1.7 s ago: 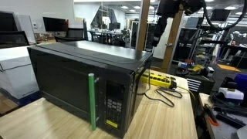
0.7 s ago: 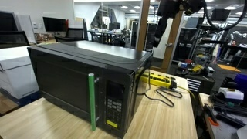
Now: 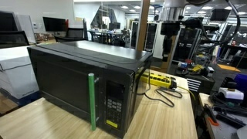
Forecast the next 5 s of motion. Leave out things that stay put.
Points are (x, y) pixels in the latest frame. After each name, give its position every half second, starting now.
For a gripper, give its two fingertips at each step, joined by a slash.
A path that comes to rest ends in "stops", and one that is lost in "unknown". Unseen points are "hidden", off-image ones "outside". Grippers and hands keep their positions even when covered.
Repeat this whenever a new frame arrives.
robot gripper: (165, 62)/(165, 58) (165, 69)/(166, 65) (166, 76)/(167, 72) (166, 83)/(167, 78) (167, 86)/(167, 81) (168, 90)/(167, 84) (166, 92)/(164, 85) (163, 92)/(162, 85) (161, 90)/(163, 85) (162, 93)/(164, 87) (162, 95)/(163, 89)

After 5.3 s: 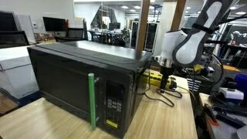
robot gripper: (162, 93)/(163, 89) (161, 93)/(162, 90) (161, 90)/(161, 88) (160, 90)/(162, 85) (160, 80)/(161, 75) (165, 80)/(166, 77) (170, 83)/(170, 79) (171, 84)/(171, 80) (170, 83)/(170, 79) (167, 83)/(169, 79) (166, 87)/(168, 82)

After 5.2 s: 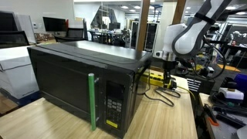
black power cord: (163, 93) (163, 93) (163, 93) (163, 93) (163, 93) (162, 92) (162, 91) (162, 88) (165, 81) (173, 74) (181, 68)
robot gripper: (166, 88)/(167, 83) (166, 88)/(167, 83) (166, 89)/(167, 84) (165, 90)/(166, 85) (161, 90)/(162, 87) (160, 88)/(160, 87) (158, 87)/(159, 85) (158, 81)/(158, 79) (163, 71)/(163, 70) (172, 63)/(172, 61) (181, 54)/(181, 53)

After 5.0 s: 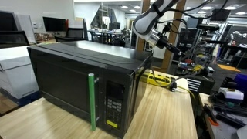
black power cord: (181, 68) (180, 65) (179, 65) (178, 66) (177, 68) (175, 70) (174, 71) (172, 72) (171, 74) (169, 76) (168, 77)
robot gripper: (181, 54)/(181, 53) (184, 53)/(185, 51) (183, 54)/(184, 52) (182, 57)/(182, 55) (181, 59)/(181, 58) (179, 61)/(179, 60) (176, 63)/(177, 62) (174, 65)/(175, 63) (172, 67)/(173, 66) (170, 70)/(171, 68) (169, 72)/(169, 70)

